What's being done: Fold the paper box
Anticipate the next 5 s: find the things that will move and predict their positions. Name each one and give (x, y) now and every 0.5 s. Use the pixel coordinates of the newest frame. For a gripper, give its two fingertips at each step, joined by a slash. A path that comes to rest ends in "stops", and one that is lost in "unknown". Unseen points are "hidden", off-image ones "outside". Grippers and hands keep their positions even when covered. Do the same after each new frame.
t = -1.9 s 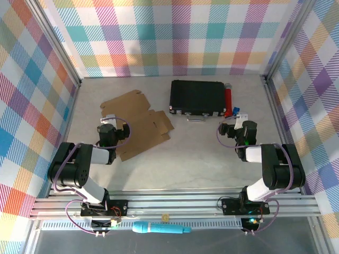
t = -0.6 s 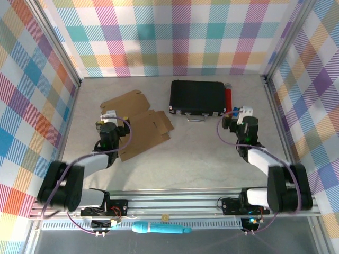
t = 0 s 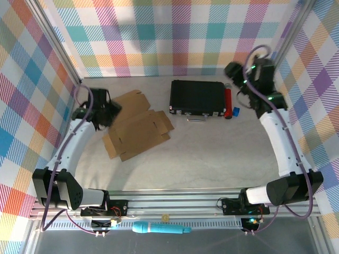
brown cardboard box: (135, 125) (135, 125) (135, 125) (134, 126) (133, 125) (132, 124) (130, 119) (128, 115) (129, 113) (132, 112) (132, 108)
robot's left gripper: (112, 118)/(118, 108) (117, 138)/(120, 134) (112, 140)/(115, 138) (112, 144)/(114, 142) (112, 144)/(114, 143) (113, 144)/(114, 143) (109, 128)/(114, 124) (116, 135)/(121, 121) (137, 141)/(135, 126) (135, 132)/(135, 129) (123, 107)/(123, 107)
robot's right gripper: (228, 67)/(237, 75) (173, 119)/(179, 123) (168, 126)/(174, 131) (167, 126)/(172, 133) (165, 123)/(168, 129) (164, 123)/(165, 126) (163, 120)/(163, 121) (161, 108)/(161, 109) (162, 109)/(162, 110) (162, 109)/(162, 109) (167, 94)/(171, 103)

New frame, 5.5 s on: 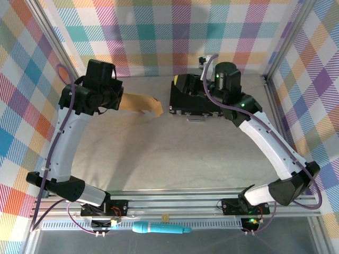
brown cardboard box: (132, 103) (135, 98) (139, 97) (142, 97) (145, 97) (153, 100) (159, 101) (163, 102) (173, 110) (183, 117) (184, 118)
robot's left gripper: (120, 92)/(120, 92) (127, 83)/(127, 83) (131, 84)/(131, 84) (132, 85)/(132, 85) (131, 91)/(132, 80) (121, 79)/(123, 69) (128, 82)/(130, 73) (137, 84)/(138, 80) (131, 87)/(136, 73) (115, 89)/(120, 77) (132, 109)/(136, 105)
robot's right gripper: (176, 78)/(183, 79) (163, 92)/(165, 103) (152, 85)/(153, 96) (149, 84)/(150, 91) (154, 84)/(154, 85) (172, 77)/(172, 78) (172, 78)/(172, 79) (172, 78)/(172, 79) (179, 82)/(179, 82) (204, 88)/(204, 89) (193, 92)/(193, 93)

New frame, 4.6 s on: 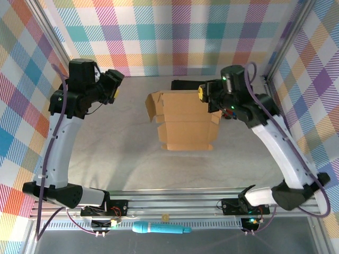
brown cardboard box: (185, 119) (183, 118) (182, 117) (183, 111) (185, 104) (186, 99) (186, 101) (185, 106) (177, 115) (170, 121) (168, 119)
robot's left gripper: (117, 90)/(122, 79) (141, 120)/(145, 117) (152, 128)/(158, 126) (146, 120)/(152, 120) (149, 104)/(150, 102) (158, 99)/(158, 96) (162, 105)/(164, 102) (161, 110)/(166, 109) (140, 120)/(147, 118) (127, 113)/(135, 111) (134, 116)/(146, 117)
robot's right gripper: (201, 90)/(201, 91) (192, 92)/(192, 92) (192, 91)/(192, 92) (199, 84)/(199, 84) (204, 77)/(204, 78) (204, 75)/(204, 76) (204, 74)/(204, 75) (203, 76)/(203, 77) (191, 83)/(191, 84) (180, 90)/(180, 91) (177, 89)/(177, 89)

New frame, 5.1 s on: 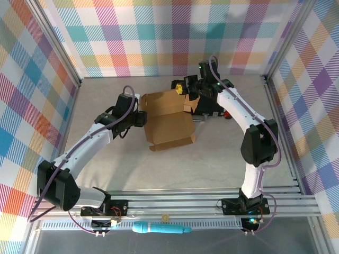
brown cardboard box: (168, 119) (155, 124) (147, 126) (148, 126) (148, 126) (148, 126) (145, 127) (144, 128) (147, 128) (149, 127) (152, 126)
robot's left gripper: (133, 115)/(143, 116) (126, 117)/(126, 117) (107, 131)/(117, 128) (110, 127)/(122, 122) (114, 125)/(125, 122) (118, 126)/(120, 126) (115, 126)/(115, 126) (119, 126)/(119, 126) (120, 121)/(120, 121) (118, 116)/(118, 116) (123, 124)/(123, 124)
robot's right gripper: (176, 89)/(176, 90) (159, 95)/(160, 95) (147, 96)/(147, 96) (145, 96)/(145, 96) (145, 98)/(145, 98) (145, 97)/(145, 98) (145, 97)/(145, 98) (141, 98)/(142, 99) (144, 97)/(144, 98) (144, 94)/(144, 95) (146, 96)/(147, 96)

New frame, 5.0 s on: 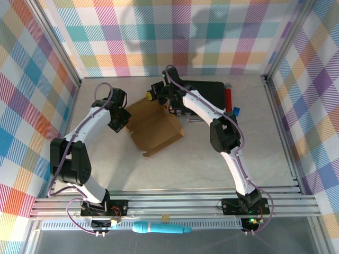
brown cardboard box: (152, 126) (150, 128) (151, 130) (153, 134) (154, 137) (154, 136) (153, 134) (151, 131) (151, 129) (147, 124) (147, 124)
robot's left gripper: (123, 124)/(123, 124) (124, 121)/(124, 121) (126, 122)/(126, 122) (130, 125)/(135, 115) (108, 122)/(117, 114) (116, 133)/(121, 130) (125, 130)/(131, 128) (124, 133)/(130, 131) (125, 132)/(133, 130) (124, 134)/(133, 131) (129, 133)/(138, 130)
robot's right gripper: (146, 96)/(146, 96) (146, 98)/(146, 98) (146, 98)/(147, 99) (148, 101)/(148, 102) (150, 102)/(150, 103) (149, 103)/(150, 103) (148, 100)/(148, 101) (147, 102)/(147, 103) (147, 102)/(147, 103) (146, 99)/(146, 99) (145, 98)/(145, 98)

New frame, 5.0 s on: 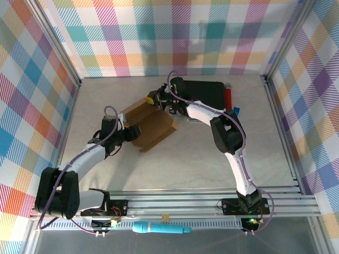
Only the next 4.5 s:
brown cardboard box: (147, 124) (147, 124) (147, 124) (148, 124) (150, 129) (154, 138) (165, 143) (175, 144) stops
robot's left gripper: (129, 133)/(138, 130) (118, 131)/(123, 129) (117, 129)/(122, 127) (121, 125)/(127, 124) (123, 134)/(129, 132) (115, 136)/(123, 133) (127, 143)/(134, 142) (143, 144)/(150, 145) (149, 136)/(156, 137) (151, 135)/(157, 135)
robot's right gripper: (145, 98)/(145, 98) (144, 97)/(144, 98) (142, 96)/(143, 96) (142, 96)/(142, 96) (145, 99)/(145, 100) (149, 110)/(149, 110) (170, 113)/(170, 113) (176, 114)/(176, 114) stops

